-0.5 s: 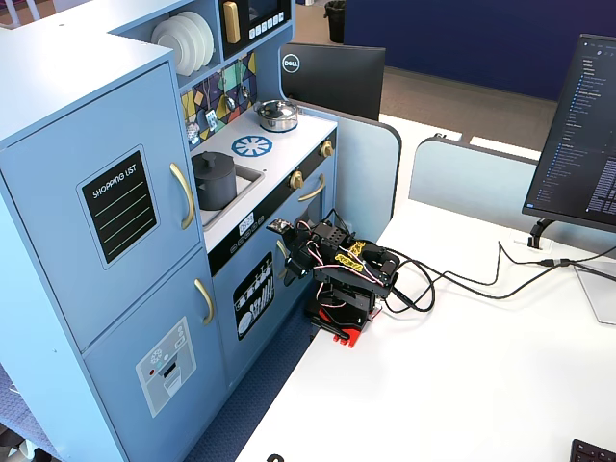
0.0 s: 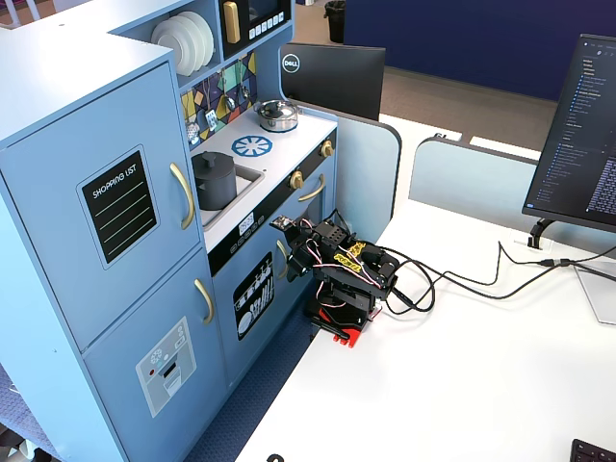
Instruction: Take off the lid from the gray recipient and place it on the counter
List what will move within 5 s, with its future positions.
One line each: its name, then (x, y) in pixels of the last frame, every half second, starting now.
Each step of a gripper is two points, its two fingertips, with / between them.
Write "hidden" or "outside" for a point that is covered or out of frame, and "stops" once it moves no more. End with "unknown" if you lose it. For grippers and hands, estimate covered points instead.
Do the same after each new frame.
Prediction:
gray pot lid: (212, 166) (212, 166) (212, 166) (212, 166) (212, 166) (212, 166) (212, 163) (208, 151) (250, 132) (272, 143) (271, 158)
black robot gripper: (288, 283)/(284, 274) (262, 233)/(266, 223) (235, 183)/(249, 172) (214, 171)/(230, 158) (202, 171)/(219, 156) (200, 167)/(214, 157) (201, 162)/(210, 155) (199, 147)/(208, 142) (243, 130)/(250, 127) (265, 141)/(272, 138) (263, 154)/(270, 151)

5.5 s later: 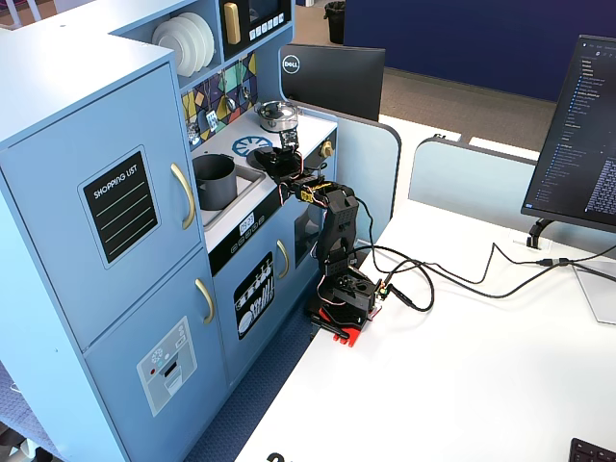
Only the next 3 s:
black robot gripper: (254, 152)/(272, 149) (251, 154)/(280, 148) (274, 185)/(284, 177) (291, 218)/(286, 210) (288, 245)/(283, 236) (286, 271)/(281, 262) (285, 287)/(279, 277)

